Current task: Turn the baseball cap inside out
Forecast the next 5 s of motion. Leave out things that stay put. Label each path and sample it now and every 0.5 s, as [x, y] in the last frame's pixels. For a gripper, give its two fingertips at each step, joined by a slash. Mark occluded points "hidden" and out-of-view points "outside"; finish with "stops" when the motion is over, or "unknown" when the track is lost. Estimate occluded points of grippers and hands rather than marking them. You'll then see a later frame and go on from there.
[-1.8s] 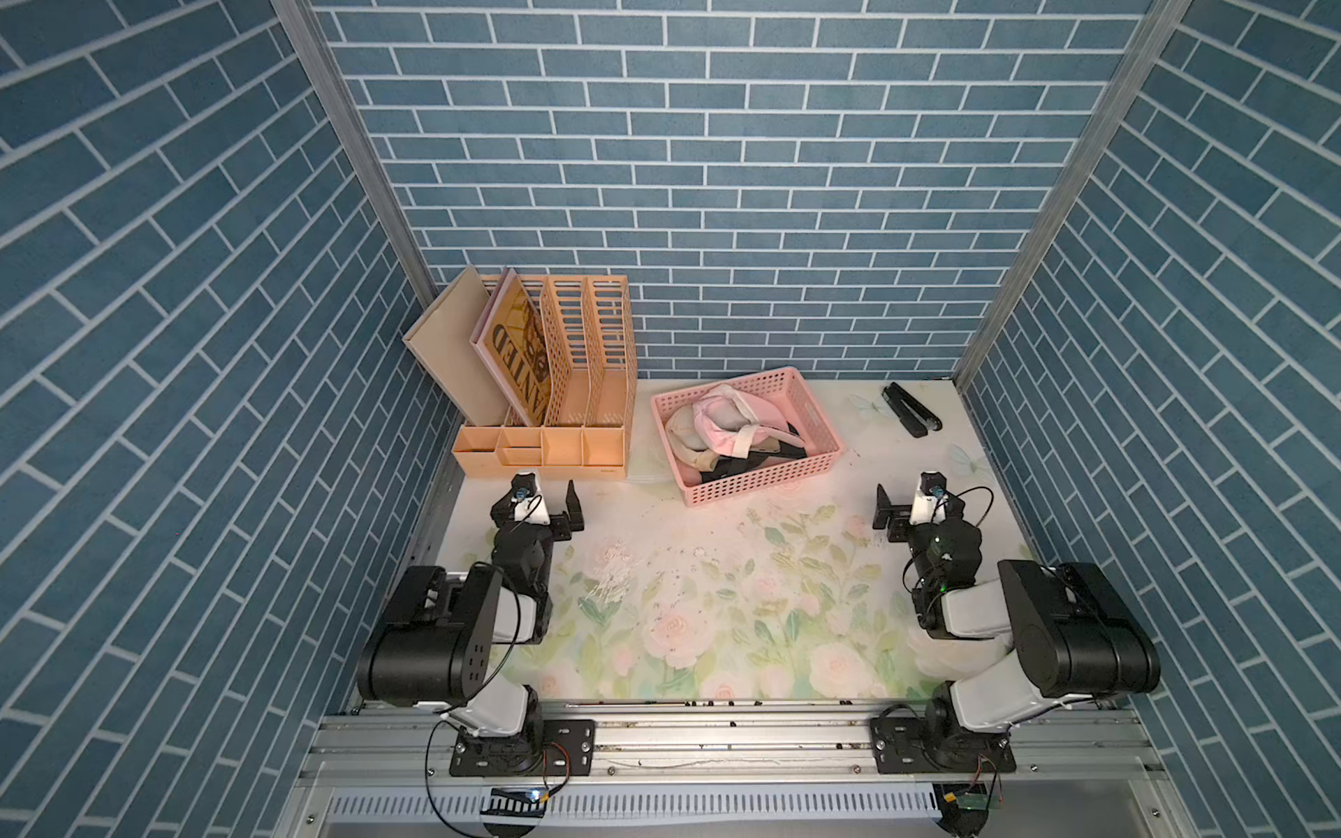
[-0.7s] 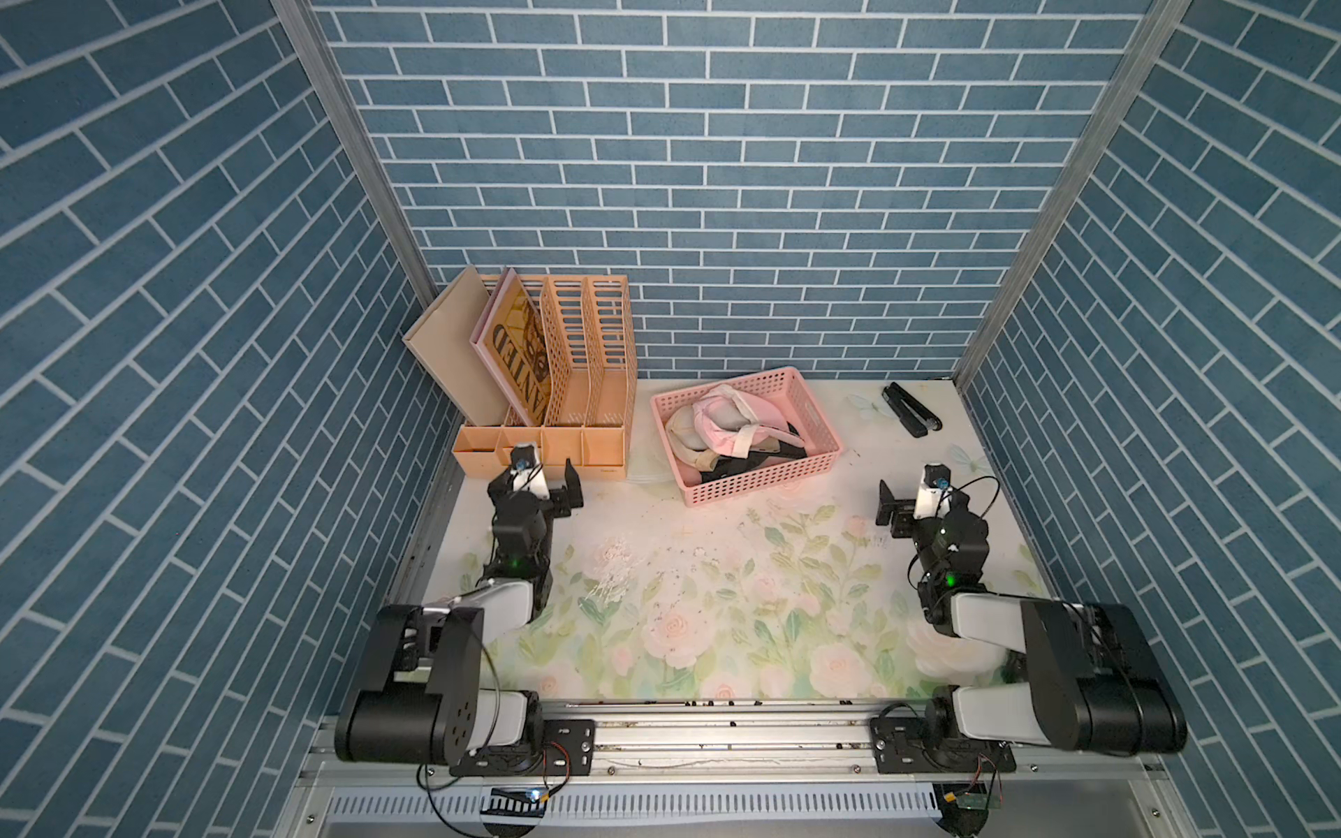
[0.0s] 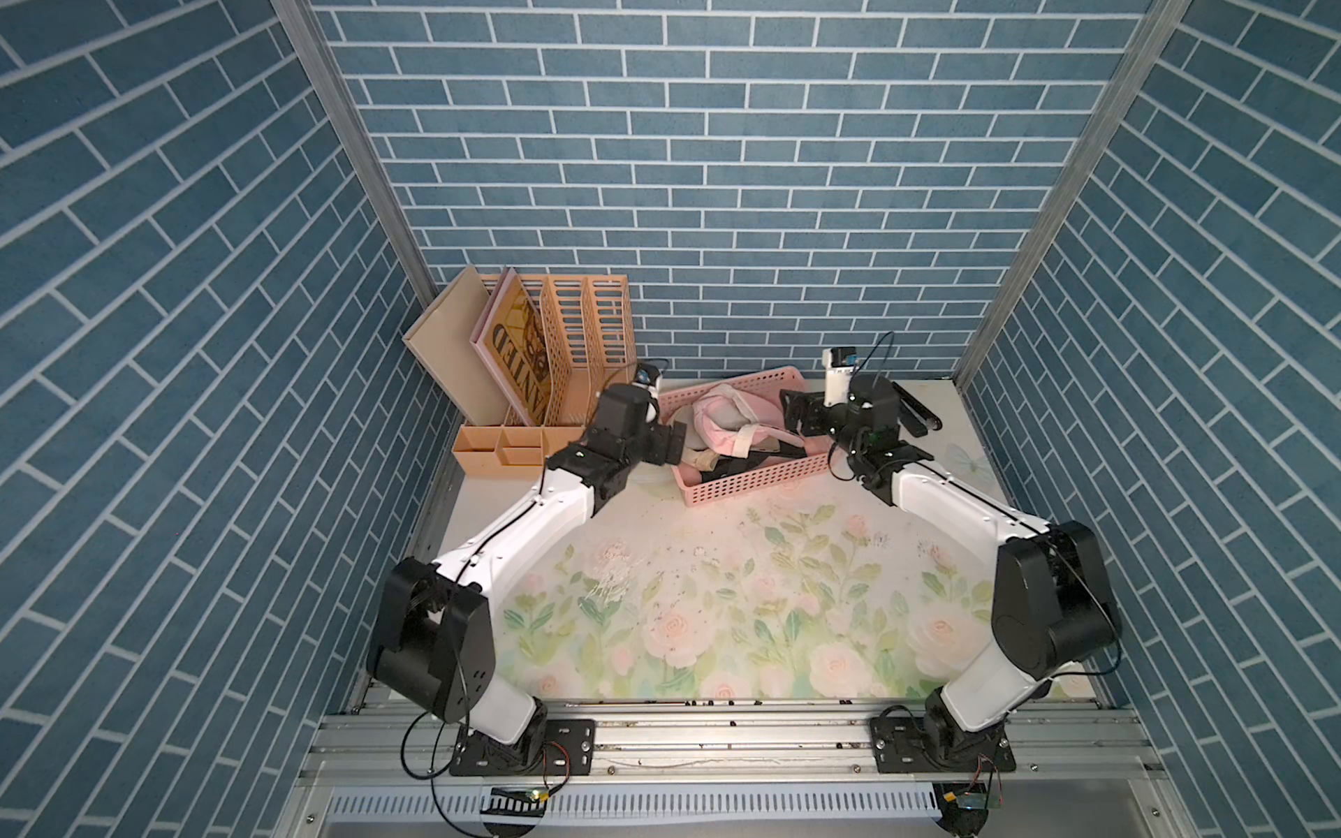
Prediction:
pink baseball cap: [738, 421] [738, 421] [738, 421] [738, 421] [738, 421] [742, 424] [755, 430] [767, 436] [765, 451] [782, 459] [804, 464]
robot's left gripper: [628, 414]/[678, 427] [629, 454]/[681, 465] [635, 456]/[688, 466] [629, 439]/[683, 449] [627, 438]/[682, 448] [636, 440]/[689, 452] [672, 413]/[728, 429] [688, 435]/[741, 454] [715, 422]/[762, 444] [742, 434]/[743, 435] [765, 476]/[766, 477]
robot's right gripper: [783, 392]/[827, 389] [746, 406]/[779, 419] [741, 408]/[771, 425] [765, 438]/[806, 410] [776, 448]/[799, 415] [769, 429]/[774, 422] [778, 380]/[780, 378] [786, 460]/[788, 460] [781, 477]/[783, 477] [778, 501]/[779, 500] [795, 461]/[812, 455]

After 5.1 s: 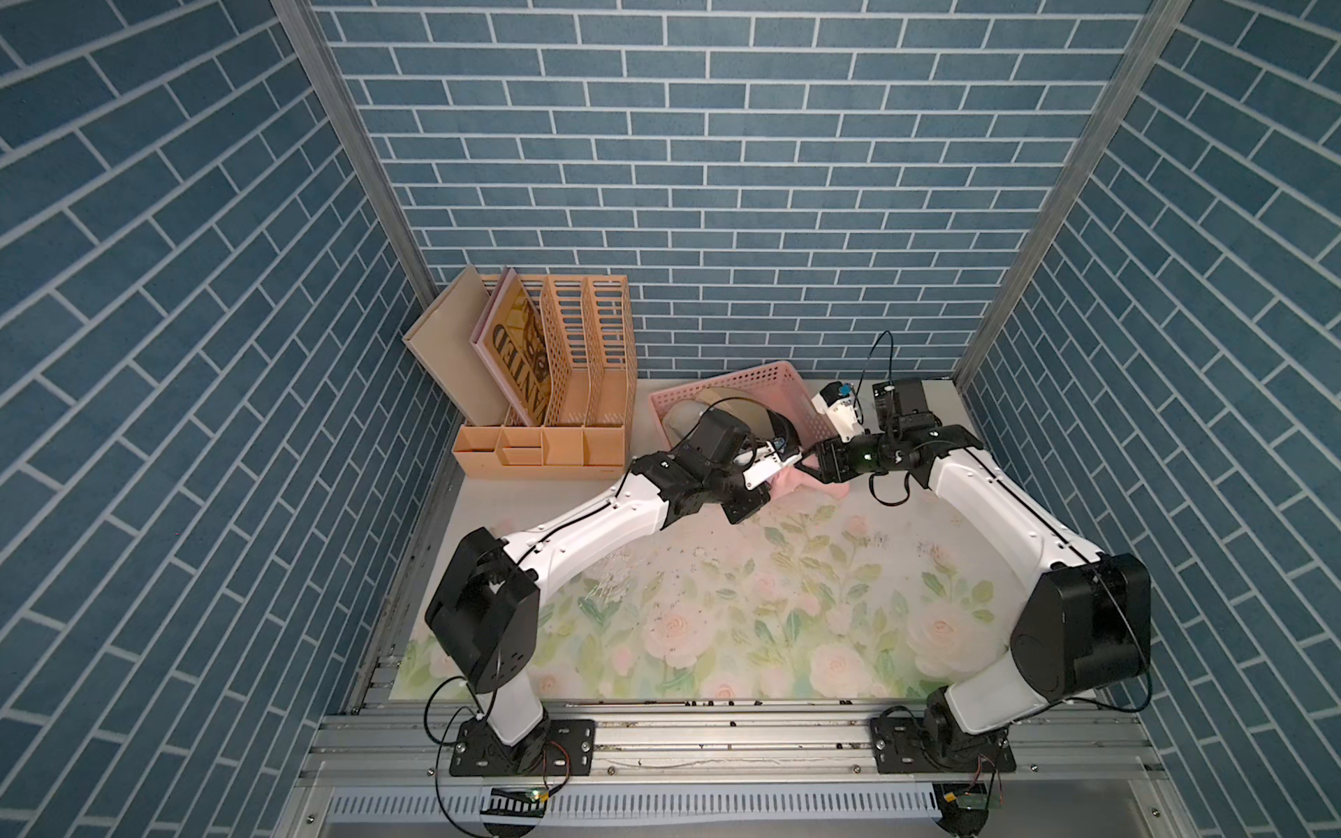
pink baseball cap: [809, 465] [788, 457] [767, 450] [766, 464] [768, 478] [764, 484] [758, 492] [759, 486] [761, 470] stops
robot's left gripper: [769, 487]/[770, 489] [761, 426]/[762, 427] [776, 405]/[777, 405] [798, 436]/[798, 436] [793, 449]/[793, 449] [798, 460]/[798, 461] [773, 452]/[774, 453] [754, 462]/[755, 463] [774, 427]/[775, 427] stops
robot's right gripper: [794, 463]/[813, 457] [818, 431]/[852, 423] [816, 469]/[846, 467] [793, 462]/[824, 450] [791, 504]/[815, 472] [773, 503]/[791, 469] [792, 485]/[793, 483] [813, 464]/[820, 456] [807, 465]/[835, 452] [786, 517]/[821, 501] [782, 500]/[819, 484]

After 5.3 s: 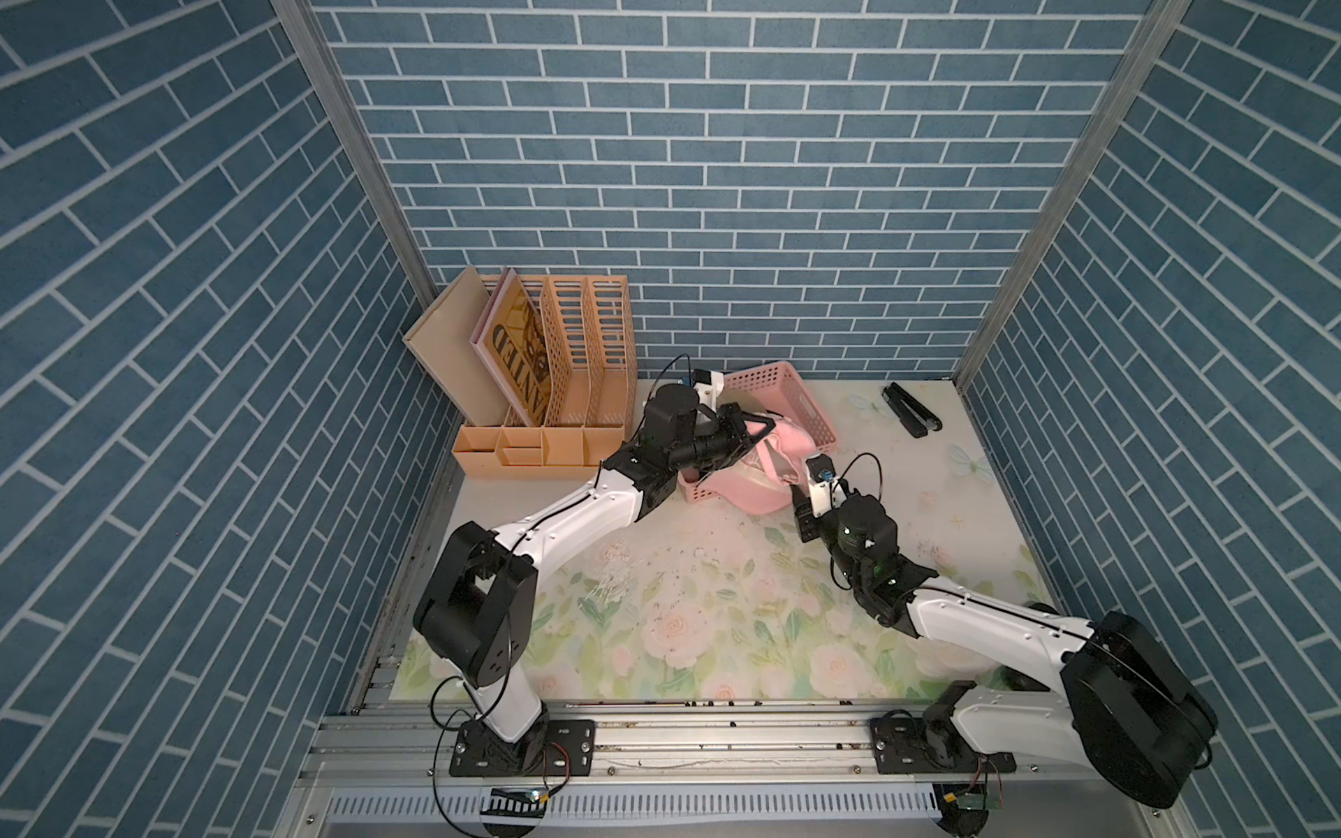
pink baseball cap: [763, 465] [763, 470] [768, 465] [773, 450] [768, 443] [768, 434] [777, 448] [788, 469] [790, 461] [805, 478] [809, 469]
robot's left gripper: [773, 424]/[774, 423] [735, 432]/[755, 427] [669, 438]/[702, 446] [687, 457]/[725, 478] [693, 450]/[729, 471] [718, 465]/[727, 472] [737, 472]/[739, 473] [752, 511]/[754, 512] [758, 511]/[759, 511] [776, 526]/[778, 526] [779, 524]/[781, 525]
robot's right gripper: [790, 482]/[815, 472] [797, 461]/[800, 459] [804, 445]/[807, 445] [807, 433]/[809, 432] [809, 420]/[811, 420] [805, 414]/[807, 414] [816, 415]/[818, 415] [826, 425]/[844, 421] [783, 474]/[789, 471] [753, 438]/[770, 436] [765, 419]/[788, 417]

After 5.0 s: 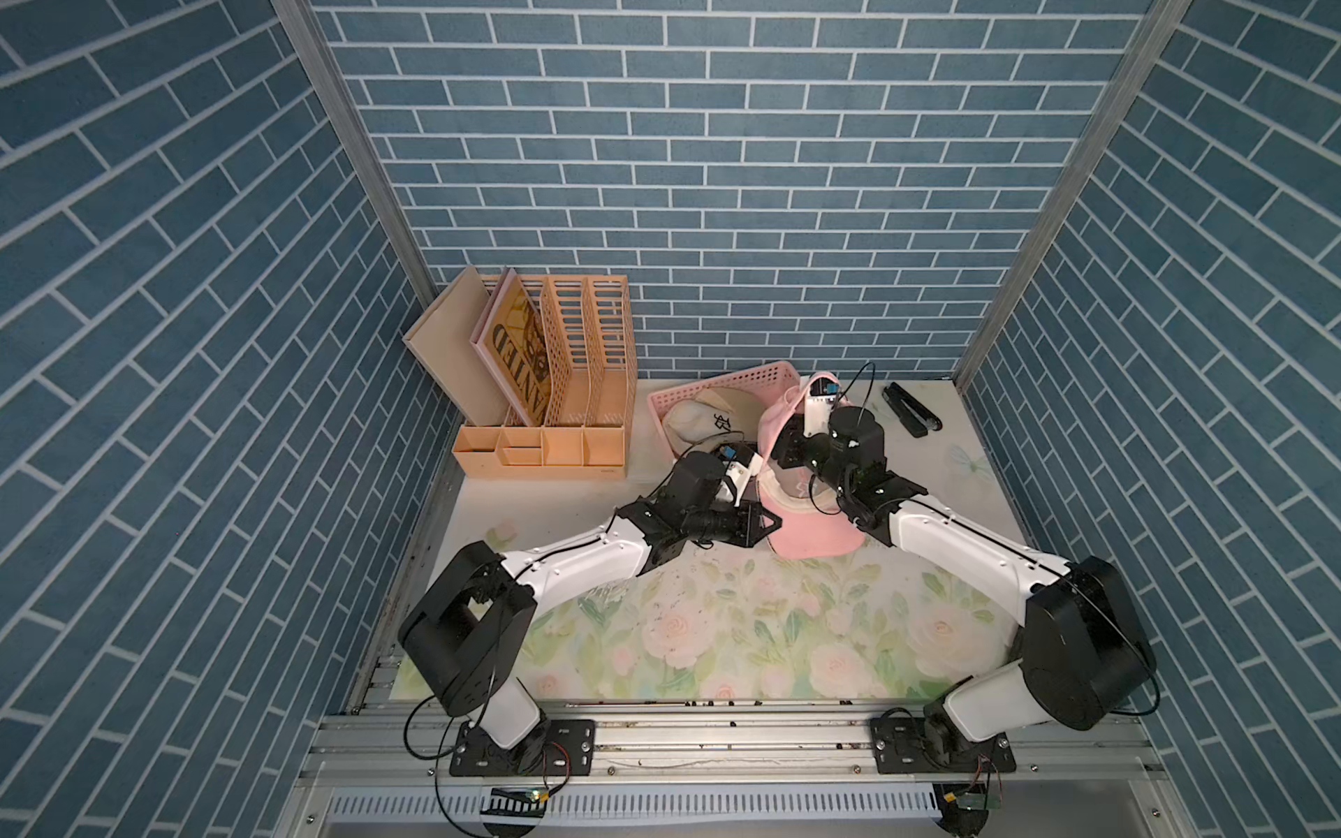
pink baseball cap: [809, 469] [791, 457] [774, 455] [783, 454] [790, 453] [796, 457] [798, 458] [786, 446] stops
robot's left gripper: [779, 524]/[781, 525] [768, 508]/[770, 508] [755, 509]/[757, 509] [772, 514]/[774, 514] [773, 512]/[775, 512] [777, 506]/[779, 505] [782, 513]/[784, 512] [770, 501]/[772, 501] [773, 513]/[775, 513] [780, 520]/[782, 520] [776, 501]/[778, 501]
robot's right gripper: [765, 419]/[788, 417] [732, 427]/[758, 422] [749, 472]/[771, 464] [759, 422]/[767, 421] [743, 430]/[754, 427] [745, 404]/[746, 404] [755, 387]/[756, 387] [777, 417]/[778, 417] [744, 438]/[744, 438] [754, 427]/[759, 425] [790, 434]/[794, 433]

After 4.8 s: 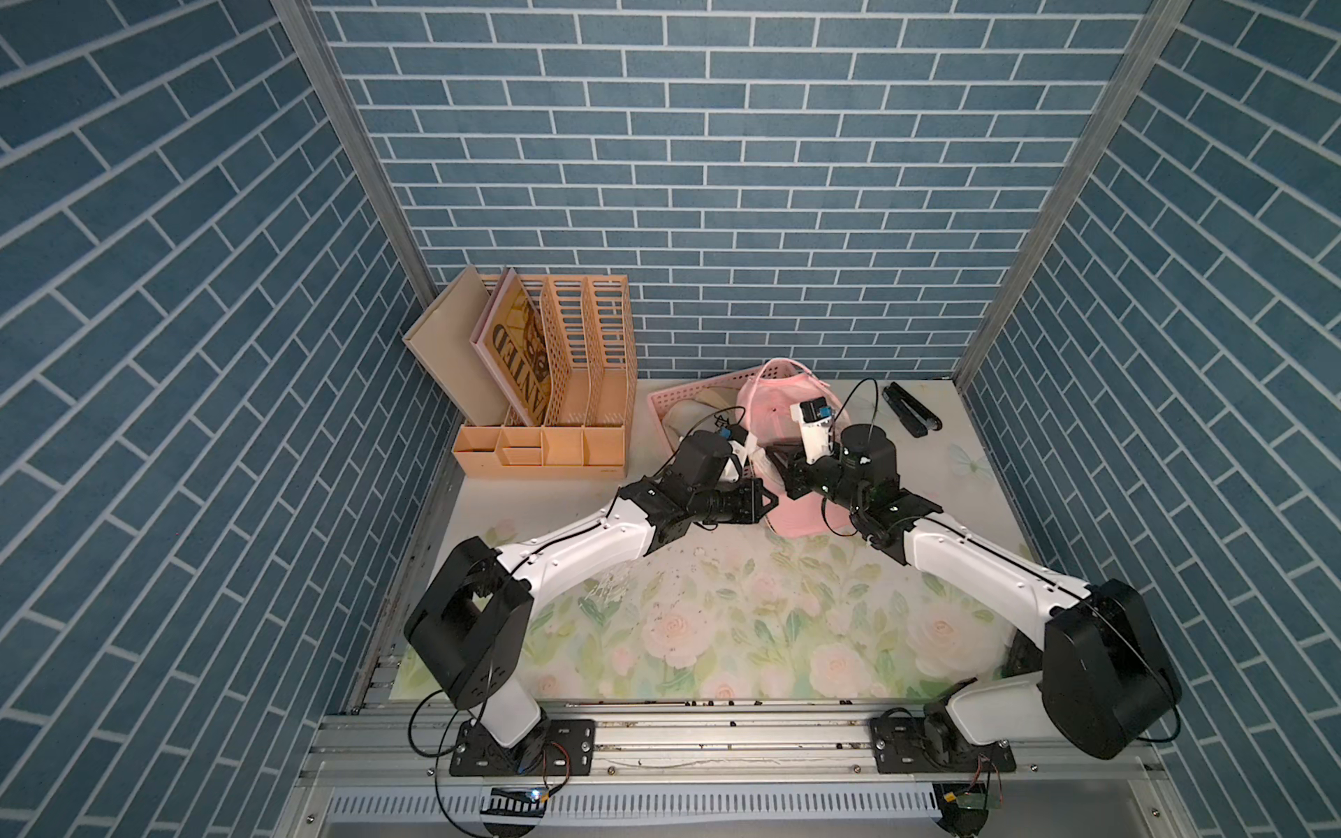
robot's left gripper: [775, 502]/[777, 502] [779, 508]/[781, 508] [781, 516]/[783, 516] [768, 506]/[770, 506] [767, 497]/[769, 497] [769, 503]/[771, 503] [754, 500]/[756, 500] [757, 501]/[760, 501] [758, 494]/[760, 493] [736, 498]/[738, 498] [737, 493]/[739, 492]
robot's right gripper: [767, 449]/[774, 446] [806, 409]/[809, 409] [800, 388]/[804, 388] [769, 405]/[778, 405] [787, 408]/[800, 409] [791, 384]/[806, 387] [786, 420]/[806, 418] [747, 392]/[767, 392] [749, 399]/[777, 389] [770, 423]/[797, 414] [797, 416]/[812, 413]

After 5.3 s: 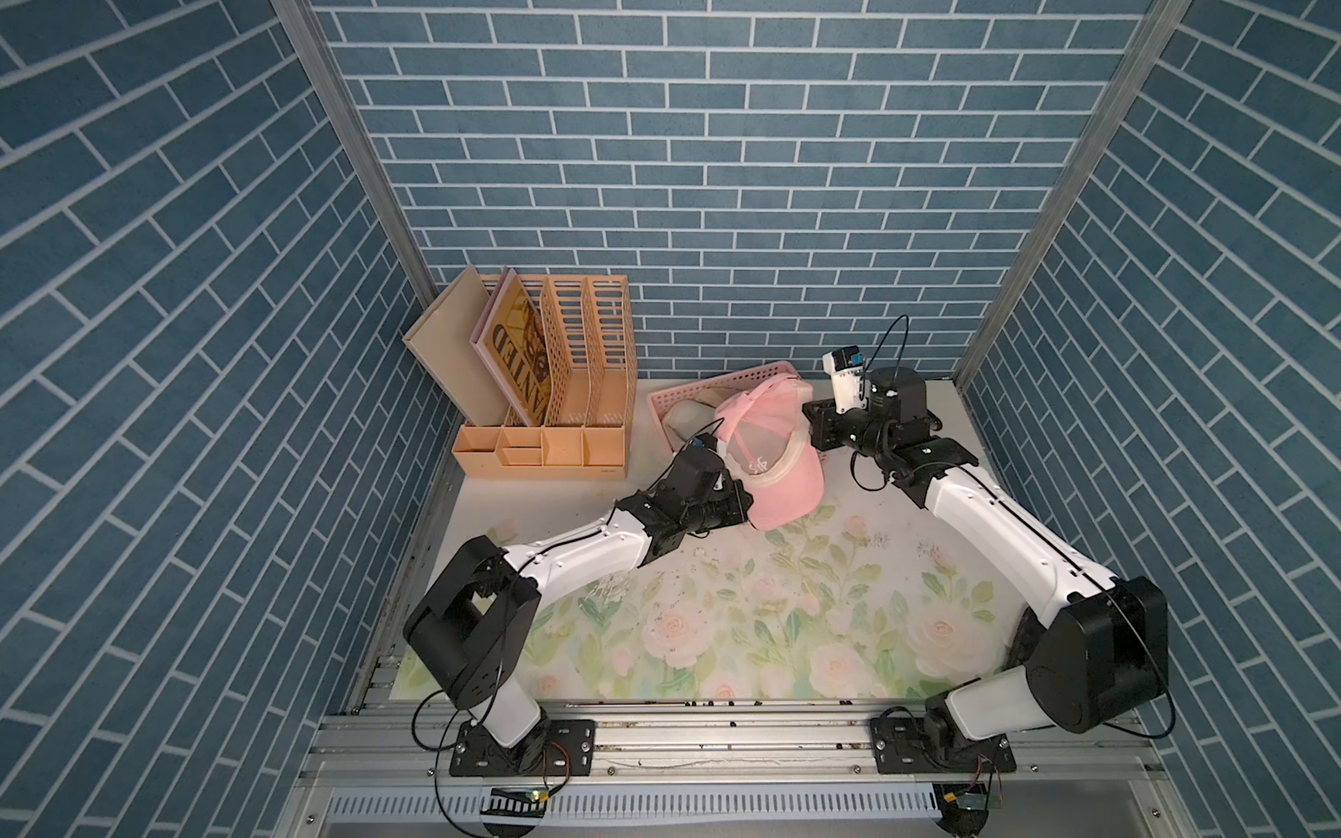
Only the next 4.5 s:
pink baseball cap: [769, 448] [790, 455] [805, 457] [782, 431] [773, 425] [767, 431] [760, 434] [753, 429] [757, 423] [767, 421]
robot's left gripper: [749, 499]/[752, 499] [766, 504]/[769, 504] [780, 509]/[782, 509] [779, 484]/[781, 483] [777, 475]/[778, 474] [758, 483]/[760, 481] [754, 487]/[756, 485] [757, 482]/[759, 481] [754, 477]/[758, 474] [718, 421]/[743, 408]
robot's right gripper: [803, 408]/[804, 408] [785, 404]/[786, 404] [799, 380]/[805, 381] [782, 423]/[808, 417] [809, 465]/[840, 455] [772, 523]/[802, 501] [759, 519]/[788, 496] [763, 503]/[785, 487] [767, 493]/[769, 491] [803, 461]/[806, 460]

